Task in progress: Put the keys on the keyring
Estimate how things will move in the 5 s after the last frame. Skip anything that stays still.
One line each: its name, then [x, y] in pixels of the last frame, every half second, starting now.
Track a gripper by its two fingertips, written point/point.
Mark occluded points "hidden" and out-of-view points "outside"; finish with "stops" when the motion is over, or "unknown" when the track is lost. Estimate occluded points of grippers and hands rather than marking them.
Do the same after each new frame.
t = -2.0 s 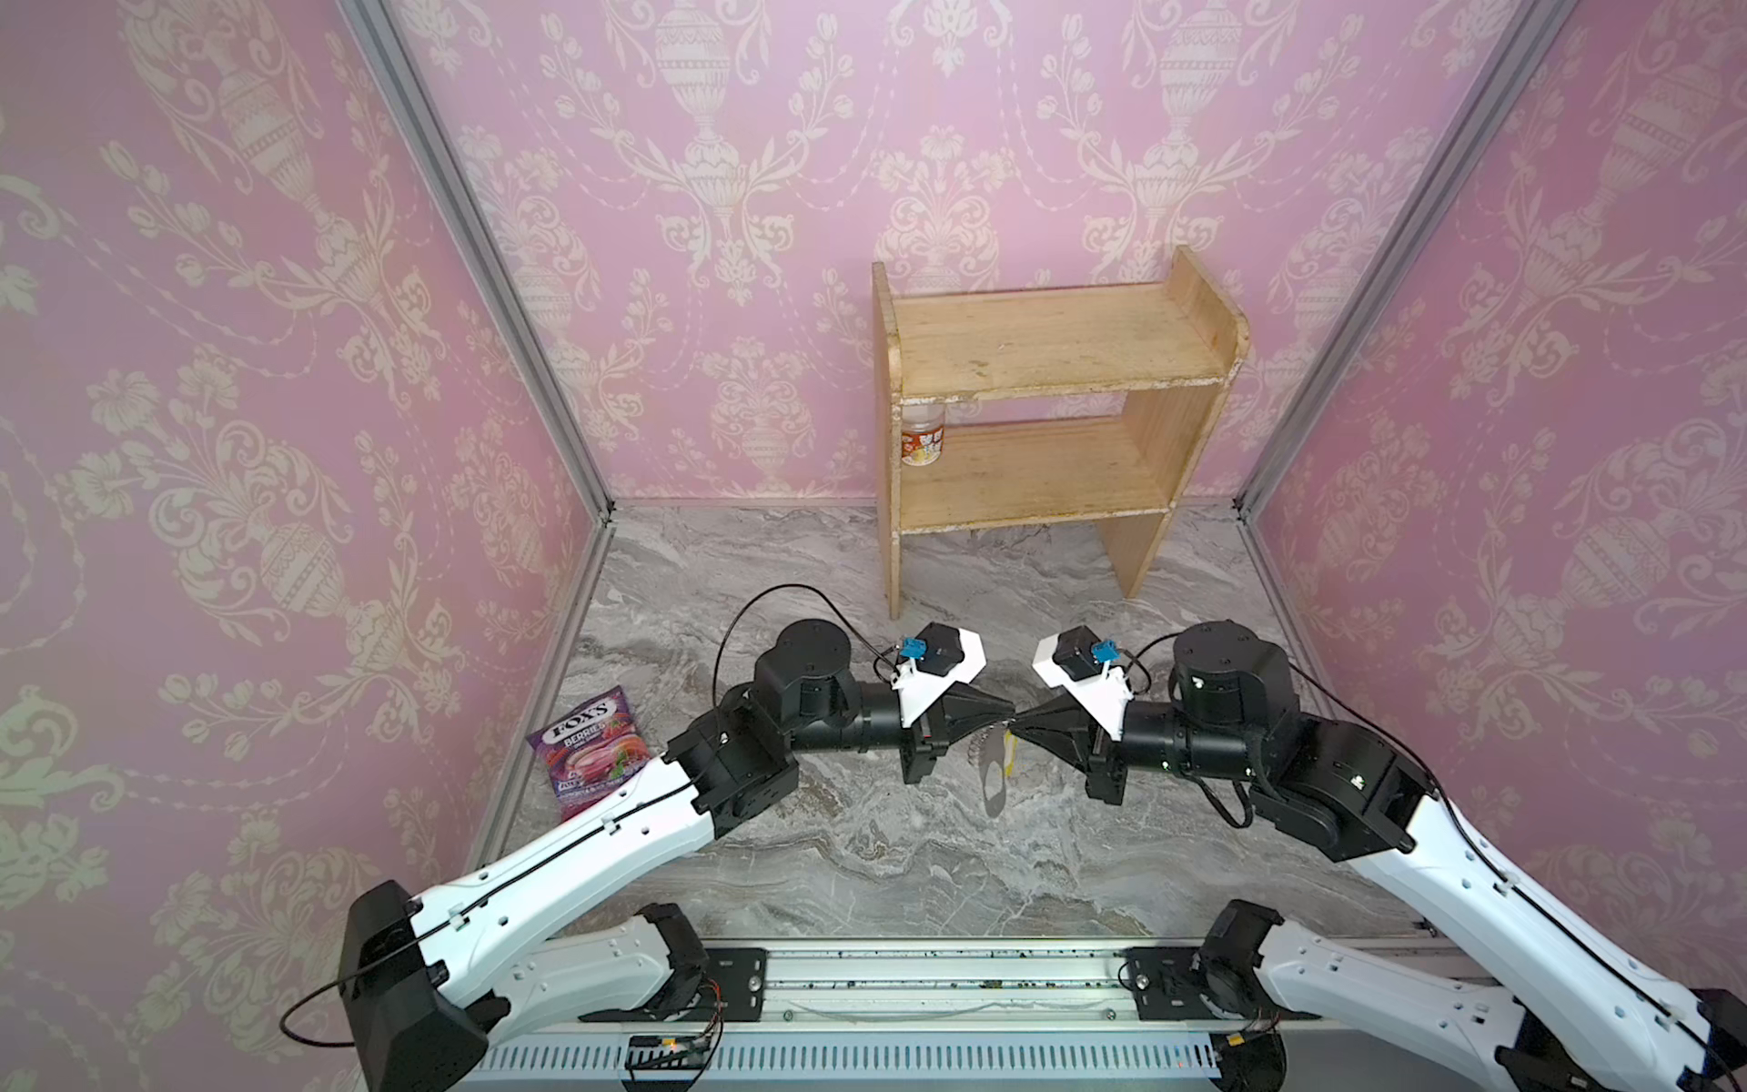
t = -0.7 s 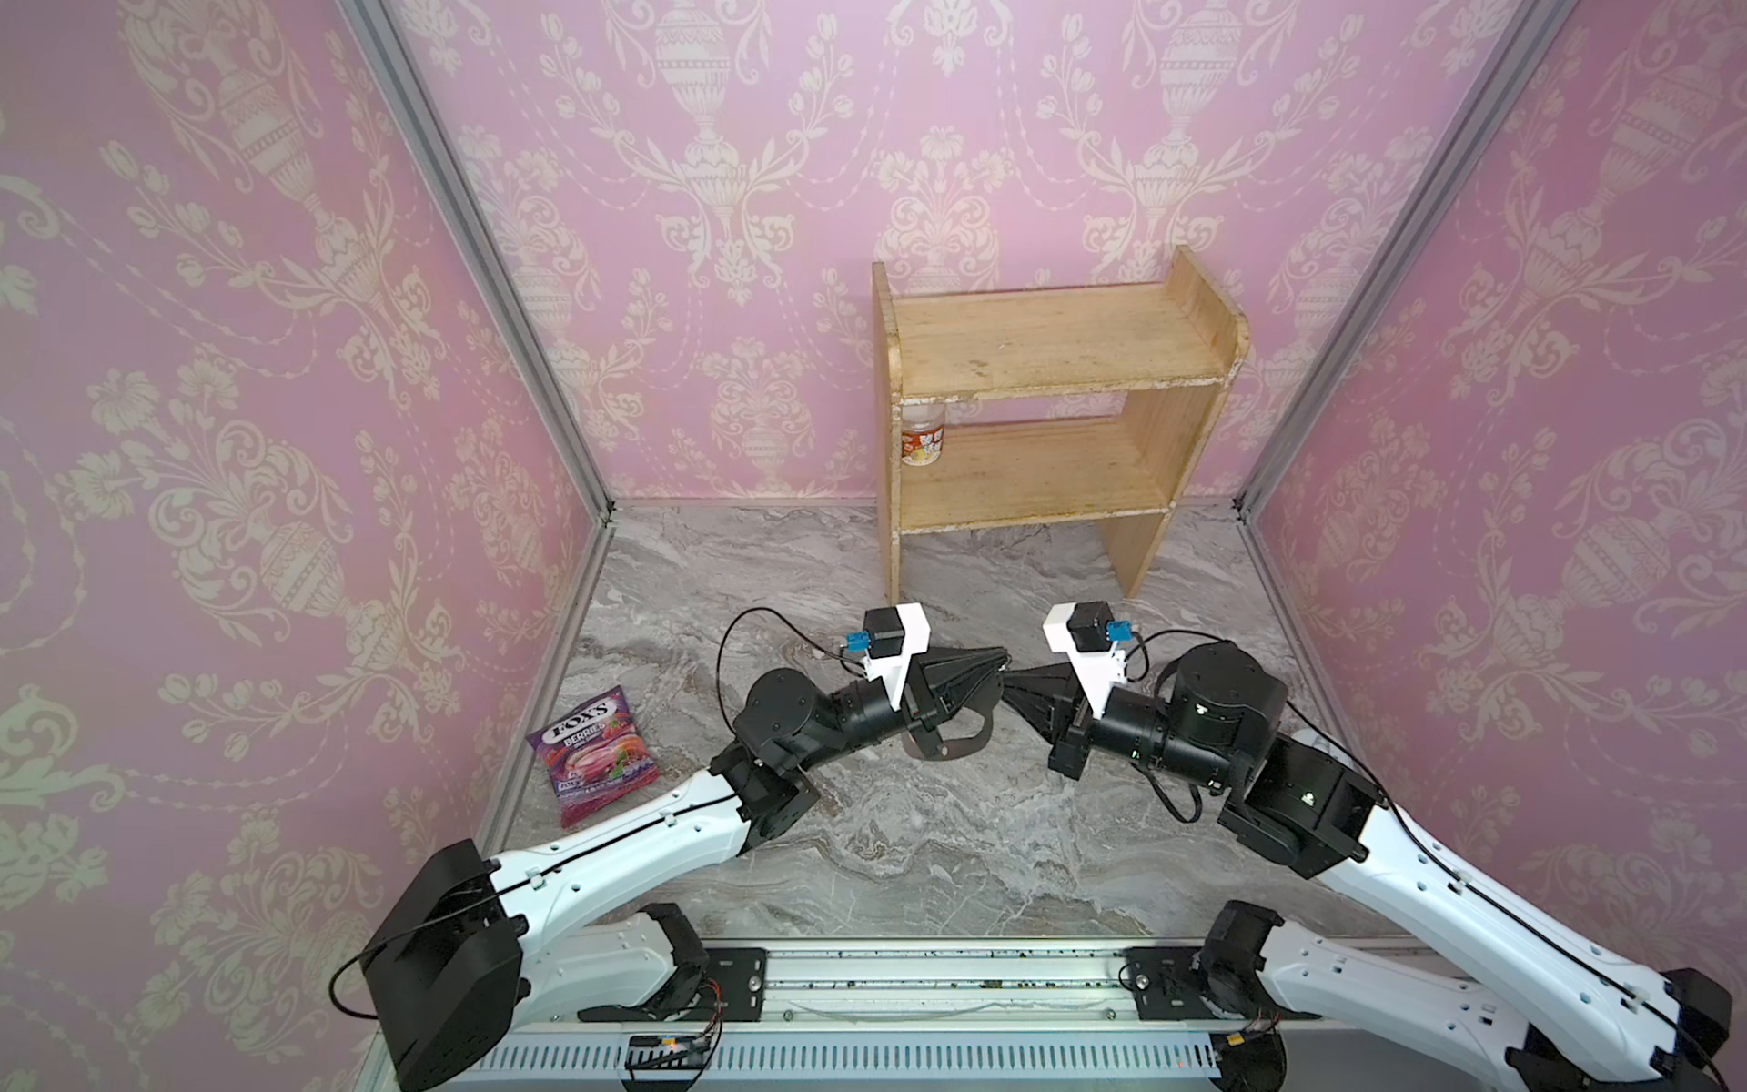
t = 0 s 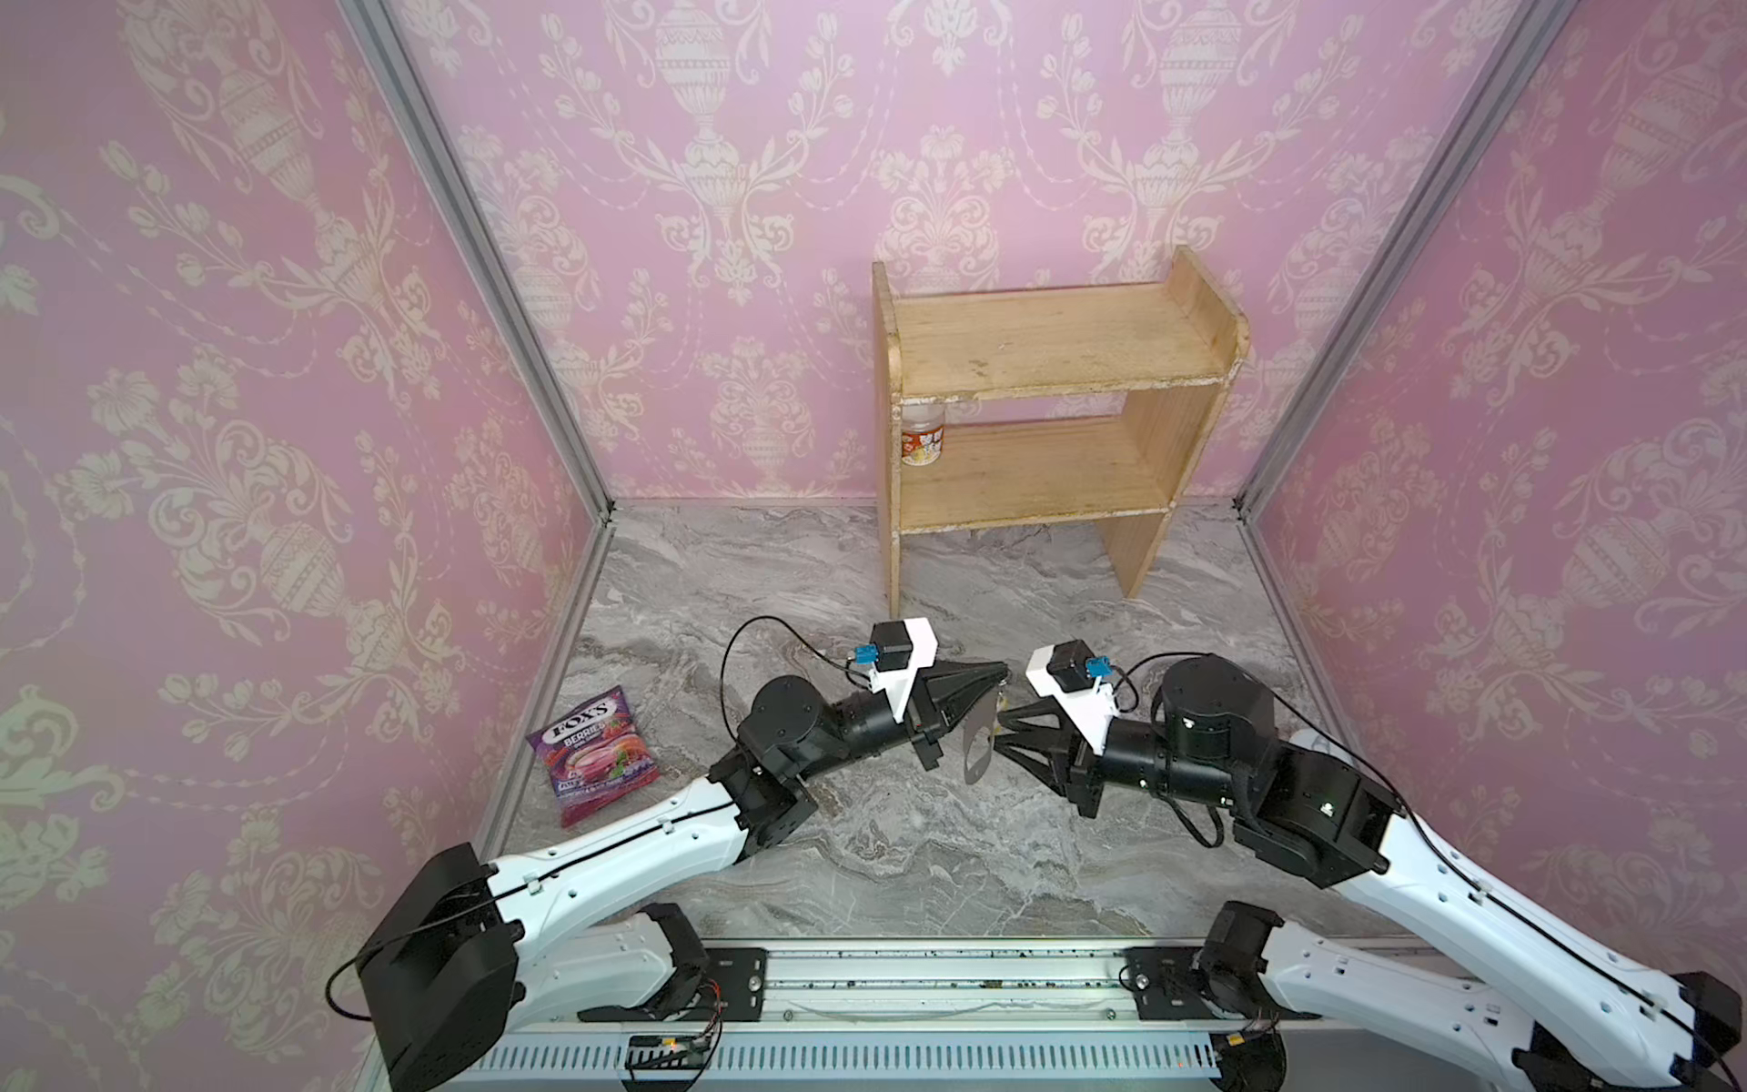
flat metal keyring holder with handle: [977, 737] [983, 734] [985, 744] [982, 748] [982, 748] [986, 748] [988, 751] [1004, 764] [1001, 774] stops
robot's left gripper: [1004, 669]/[1005, 670] [1005, 678]/[1005, 678] [1012, 694]/[1012, 695] [1010, 694]/[1011, 695] [1009, 692]/[1010, 693] [1009, 690]/[1009, 691] [1010, 692]/[1010, 693] [1004, 671]/[1015, 706] [996, 720]/[1004, 749] [1006, 723]/[1011, 744] [1012, 727]/[1015, 738]
robot's right gripper: [989, 740]/[998, 720] [1030, 726]/[1044, 697] [1016, 710]/[1024, 688] [1004, 711]/[1010, 692] [1007, 702]/[1012, 688] [1004, 703]/[1007, 692] [1006, 702]/[1006, 702] [1018, 726]/[1018, 726] [1014, 748]/[1014, 748] stops

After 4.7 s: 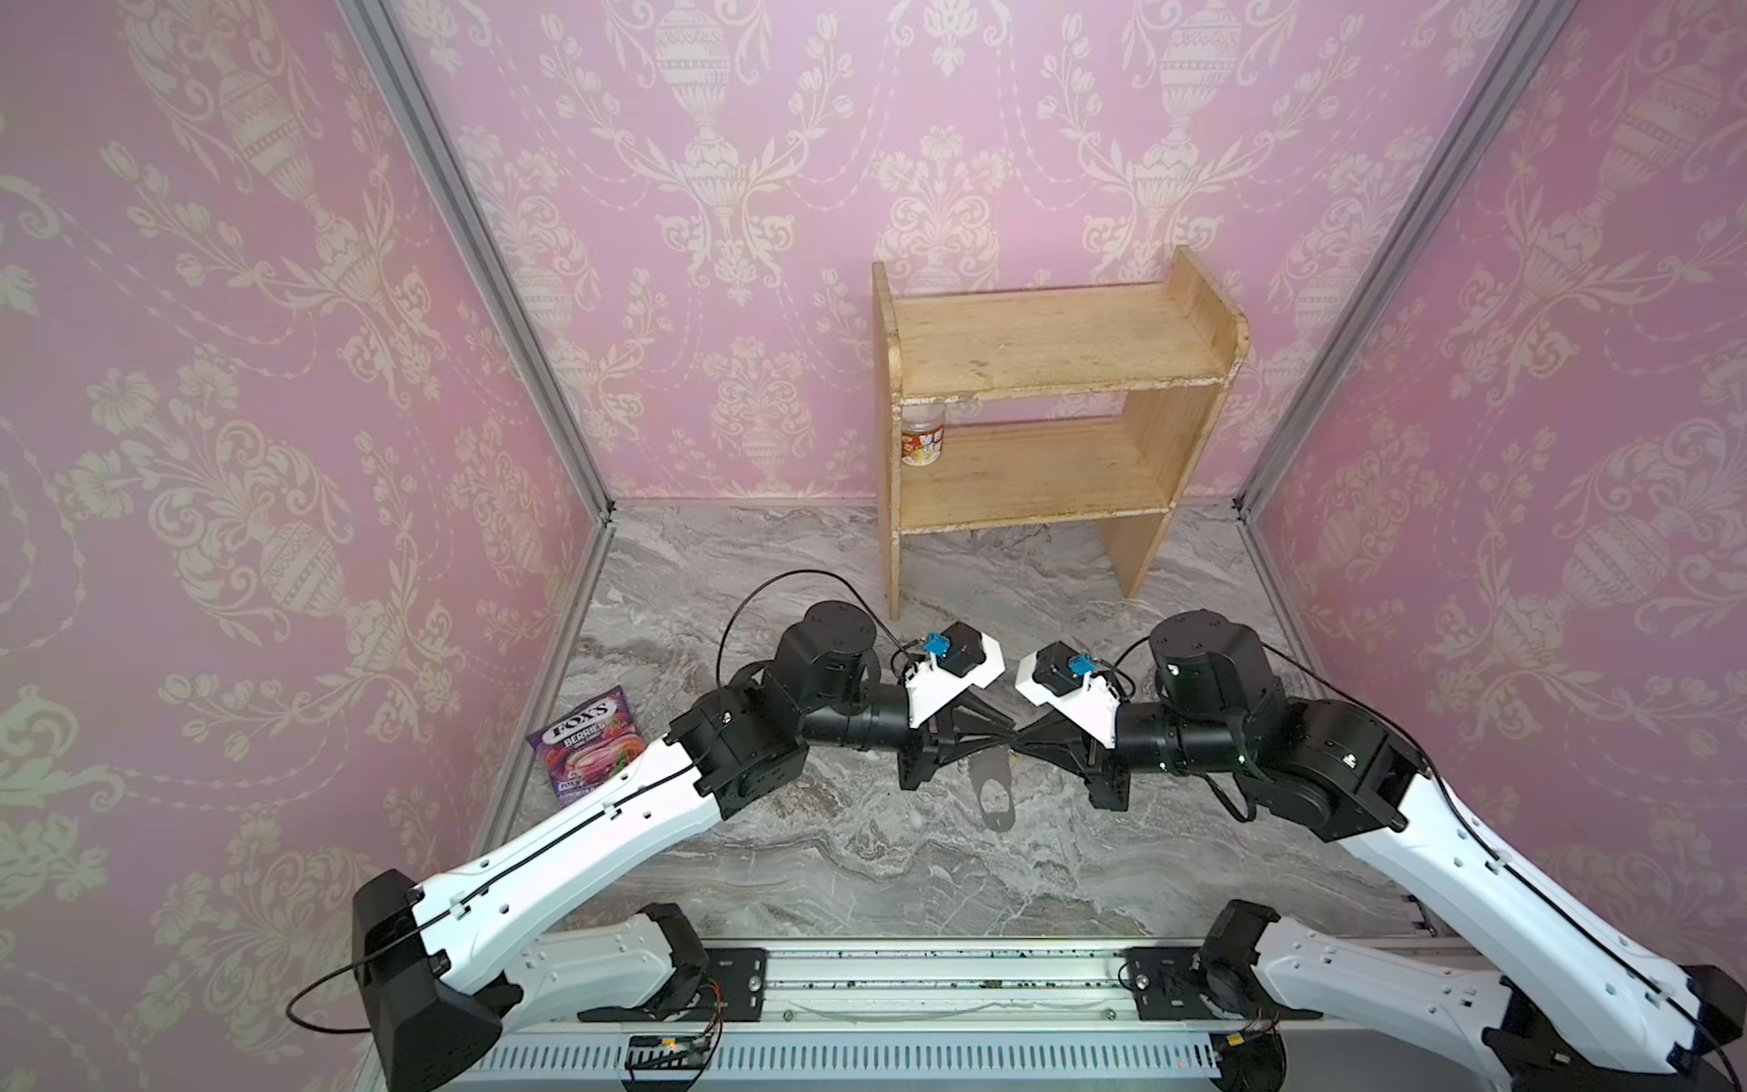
flat metal keyring holder with handle: [991, 781] [992, 778] [993, 775] [994, 773] [982, 764] [970, 758] [962, 747] [952, 725] [981, 739] stops
key with yellow tag: hidden hidden hidden [1007, 759] [1005, 746] [1003, 735] [1005, 729] hidden [1010, 723] hidden hidden
robot's left gripper: [1011, 726]/[1013, 737] [1012, 729]/[1015, 741] [1014, 733]/[1014, 734] [1008, 726]/[1008, 726] [1012, 710]/[1012, 710] [1012, 706]/[1012, 707] [1012, 692]/[1012, 693] stops
robot's right gripper: [1011, 743]/[1011, 743] [1012, 742]/[1012, 741] [1013, 741]/[1013, 741] [1016, 748]/[1022, 724] [1008, 734]/[1011, 724] [1008, 724]/[1008, 724] [1000, 713]/[1000, 713] [987, 692]/[987, 692] [994, 721]/[1001, 705] [1019, 721]/[1024, 706] [1015, 702]/[1019, 689]

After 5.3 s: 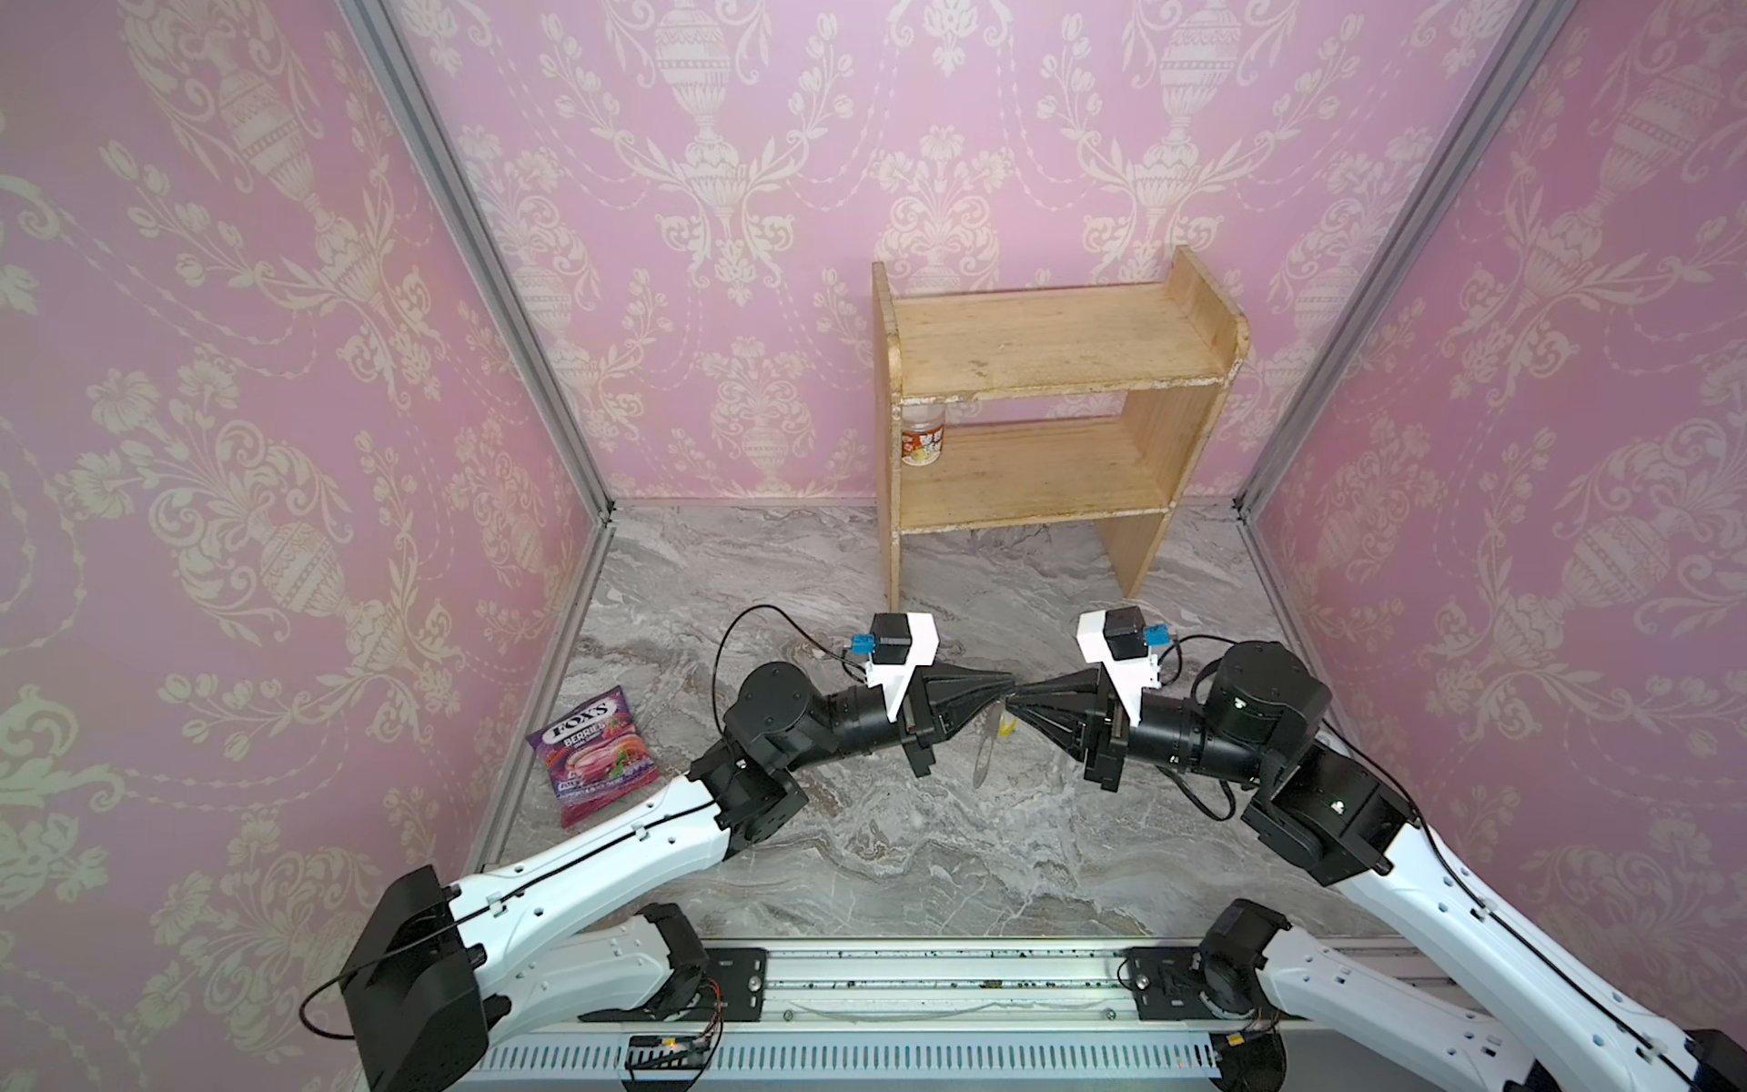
robot's left gripper: [1012, 681]/[1012, 682] [1012, 682]/[1012, 683] [1007, 686]/[1014, 708] [997, 693]/[1011, 732] [997, 702]/[1009, 743] [1008, 710]/[1014, 734] [1015, 719]/[1016, 723] [1016, 722]/[1016, 723] [1012, 710]/[1012, 711] [1015, 697]/[1015, 698] [1015, 695]/[1016, 696]
robot's right gripper: [1007, 701]/[1009, 695] [1009, 697]/[1009, 697] [1013, 707]/[1013, 707] [1017, 732]/[1017, 732] [1014, 733]/[1014, 733] [1012, 735]/[1012, 735] [1011, 735]/[1011, 735] [1011, 736]/[1011, 732] [1019, 738]/[1025, 716] [1011, 726]/[1017, 706] [1005, 718]/[1007, 714]

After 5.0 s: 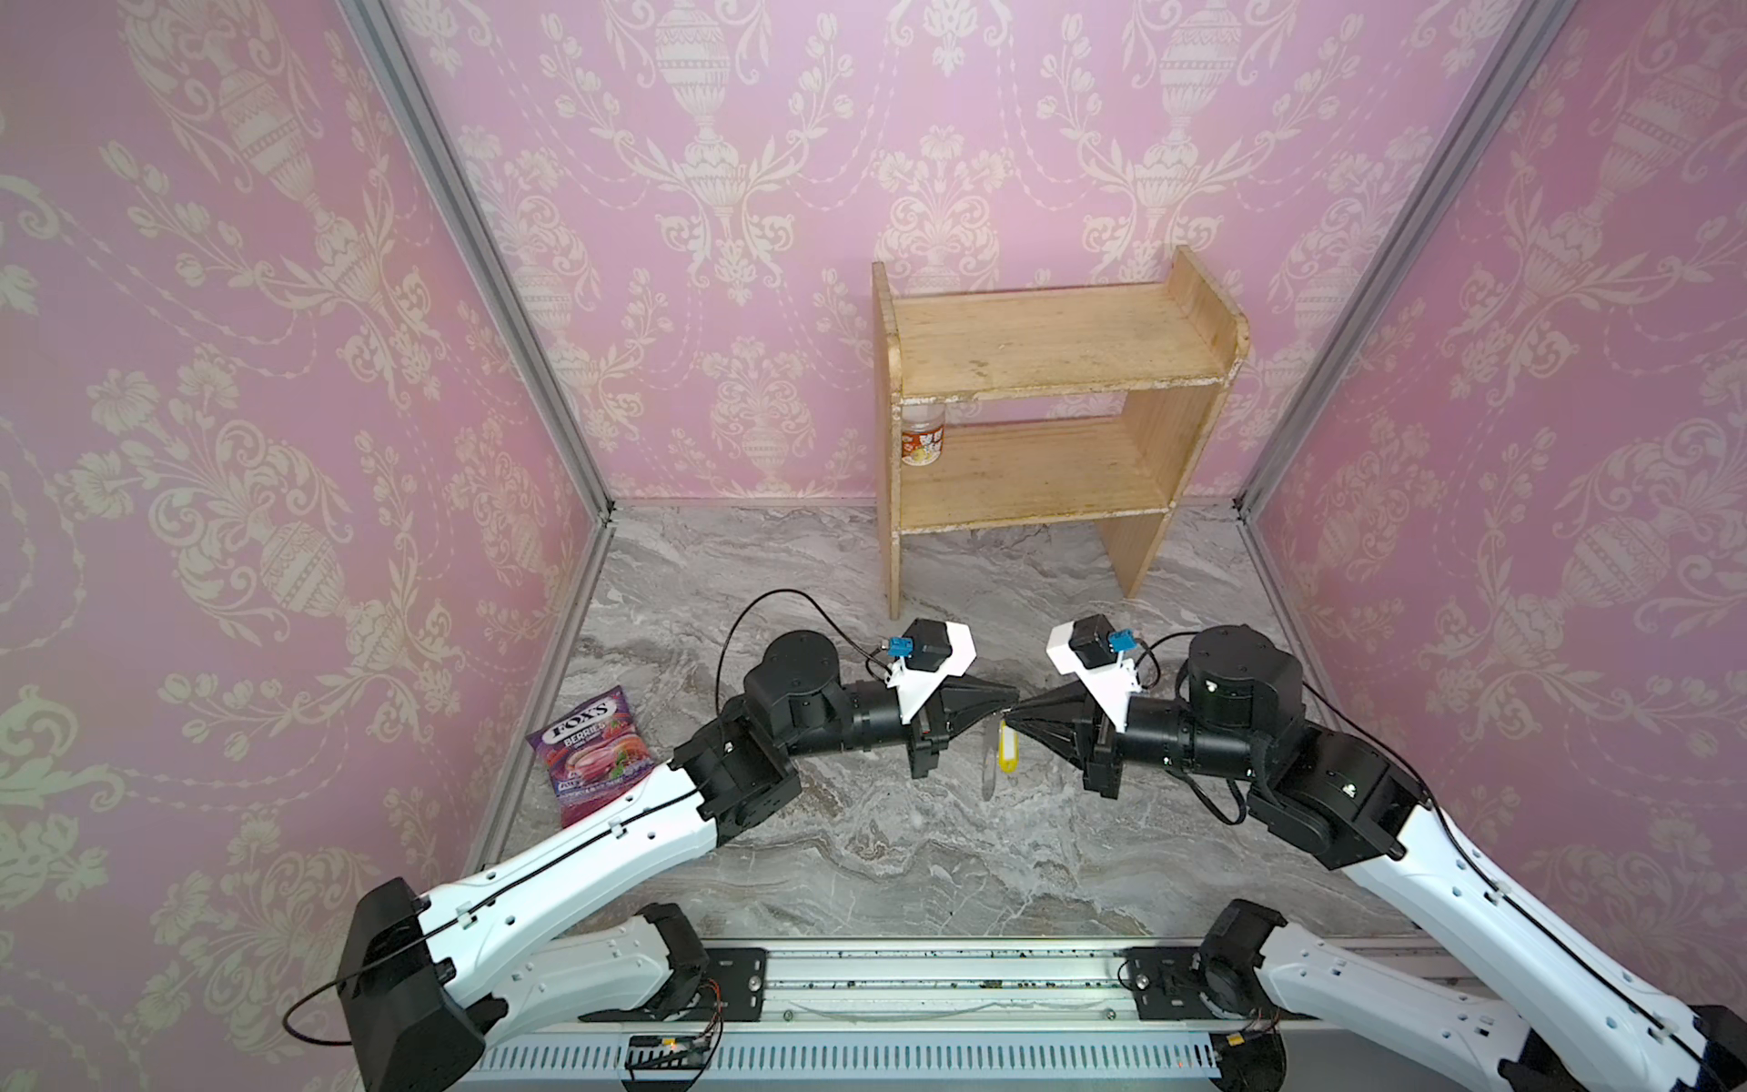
key with yellow tag: [1007, 748] [1005, 732] [997, 731] [1004, 726] [1015, 714] [1015, 711] [1002, 718] [995, 717] stops

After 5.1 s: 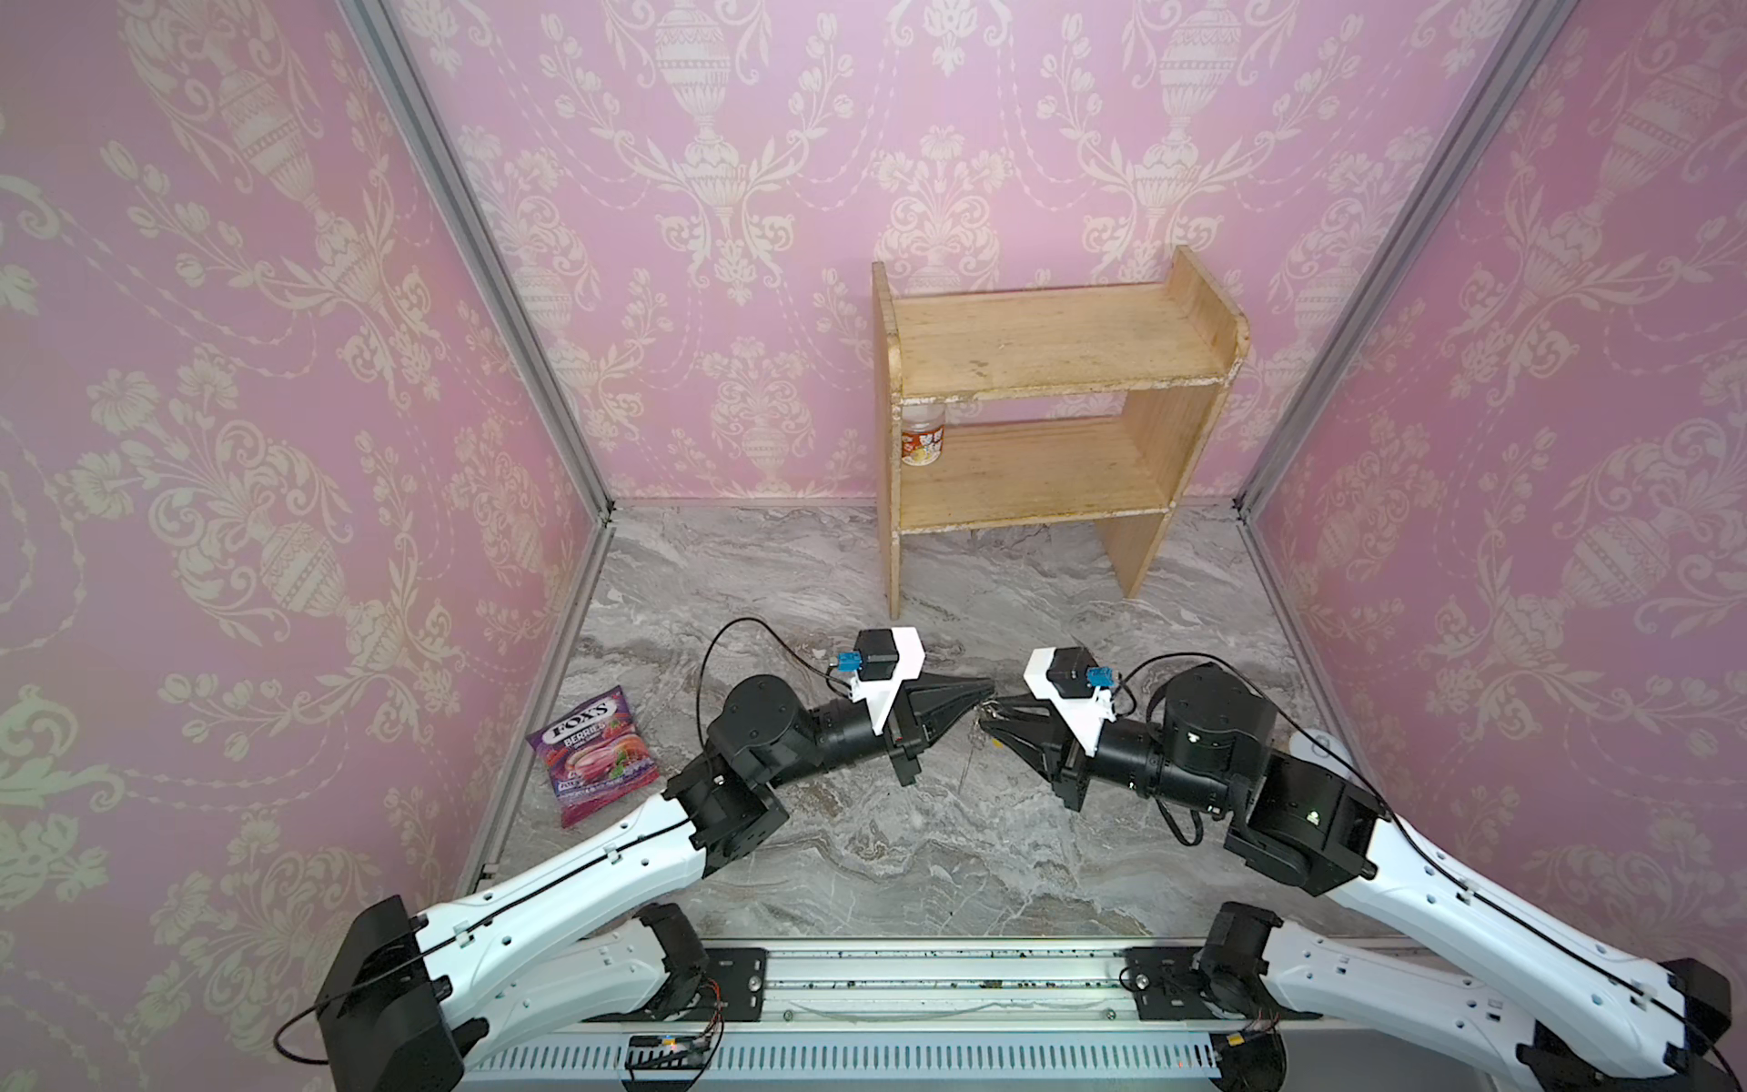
flat metal keyring holder with handle: [969, 745] [979, 752] [986, 750] [980, 757] [982, 748] [976, 738] [950, 716] [914, 712] [952, 724] [987, 738] [994, 740]
key with yellow tag: [985, 721] [994, 709] [1005, 708] [1005, 710] hidden hidden hidden hidden hidden [1068, 761] [1070, 775]
robot's left gripper: [991, 686]/[991, 687] [991, 692]/[991, 693] [994, 697]/[994, 698] [977, 672]/[994, 709] [931, 659]/[966, 724] [891, 664]/[937, 725] [836, 668]/[893, 716] [808, 668]/[870, 709] [814, 670]/[878, 711] [834, 670]/[896, 713] [838, 669]/[901, 712]
robot's right gripper: [981, 722]/[987, 706] [991, 718]/[991, 717] [1012, 714]/[1012, 713] [1012, 708]/[1012, 707] [1006, 699]/[1006, 698] [992, 682]/[993, 681] [980, 675]/[980, 675] [927, 693]/[927, 693] [1000, 701]/[1000, 701] [1051, 752]/[1051, 752] [1074, 721]/[1117, 712]

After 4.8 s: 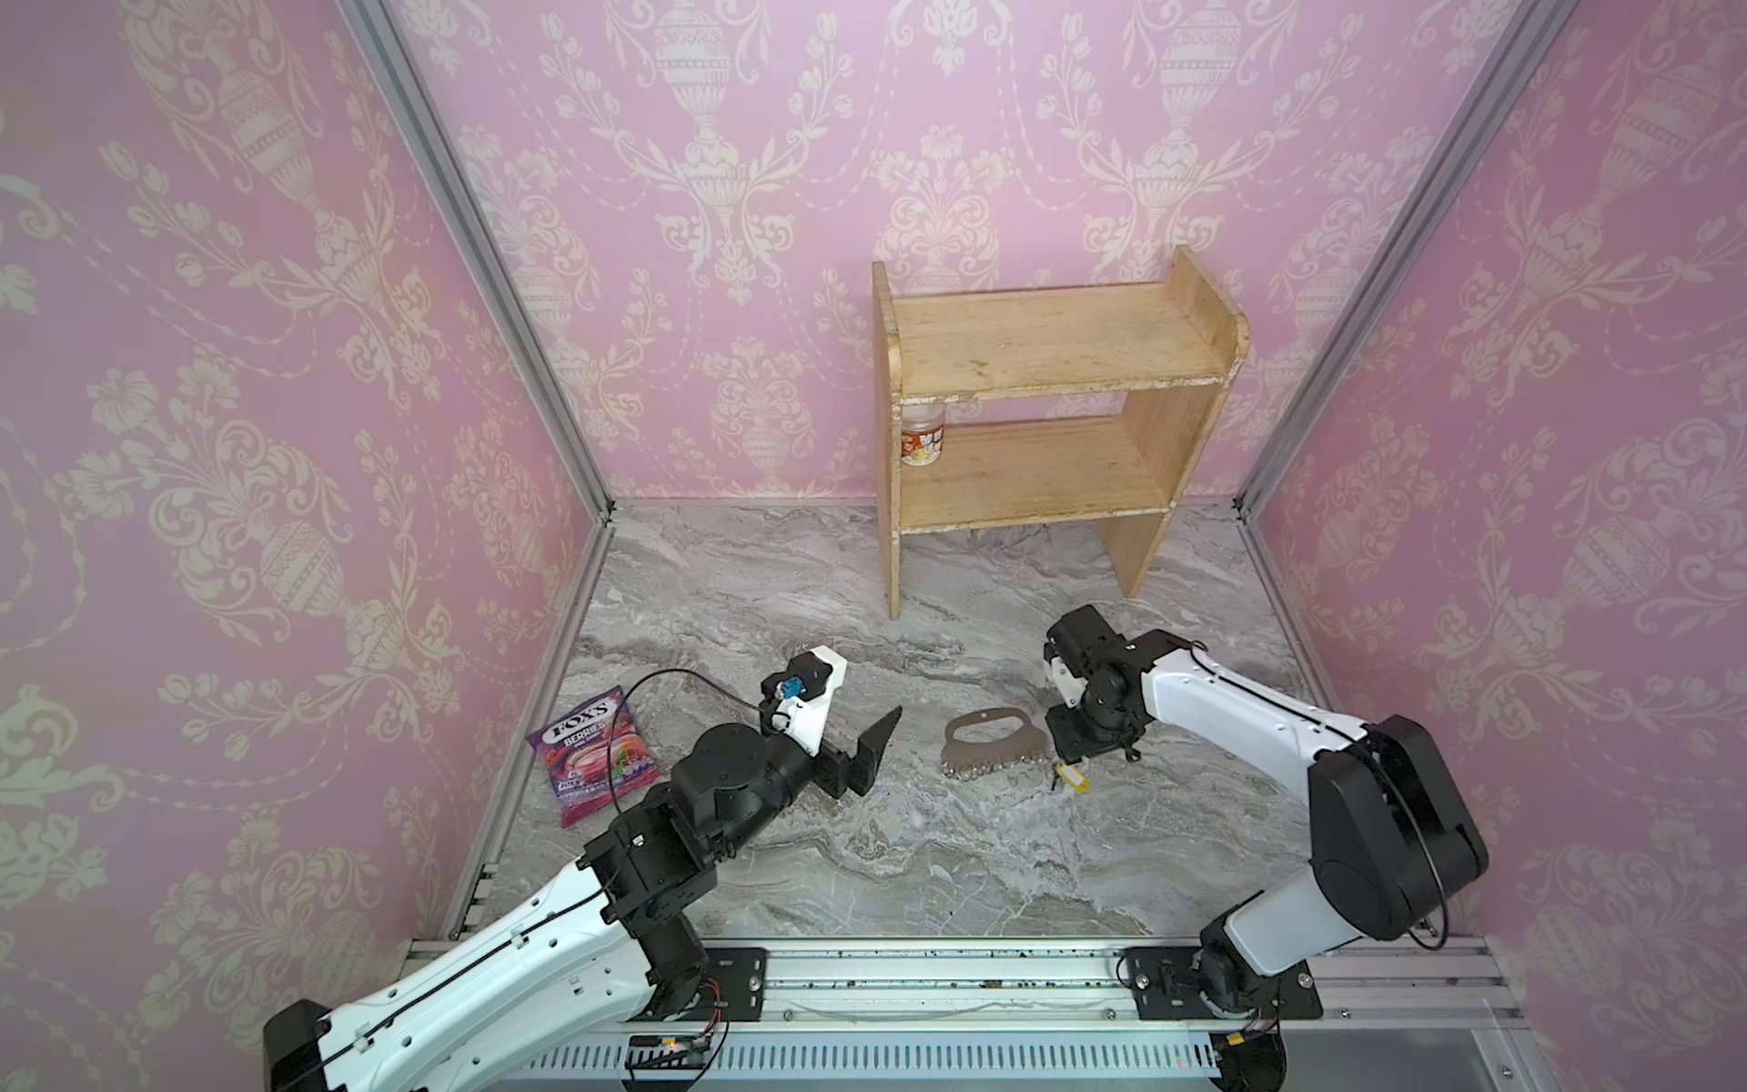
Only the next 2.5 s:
robot's left gripper: [836, 668]/[899, 711] [815, 662]/[886, 698] [730, 658]/[805, 669] [685, 658]/[756, 659] [670, 655]/[739, 653] [661, 662]/[729, 656]
robot's right gripper: [1060, 750]/[1094, 740] [1071, 701]/[1129, 689] [1063, 674]/[1130, 658] [1105, 650]/[1173, 644] stops

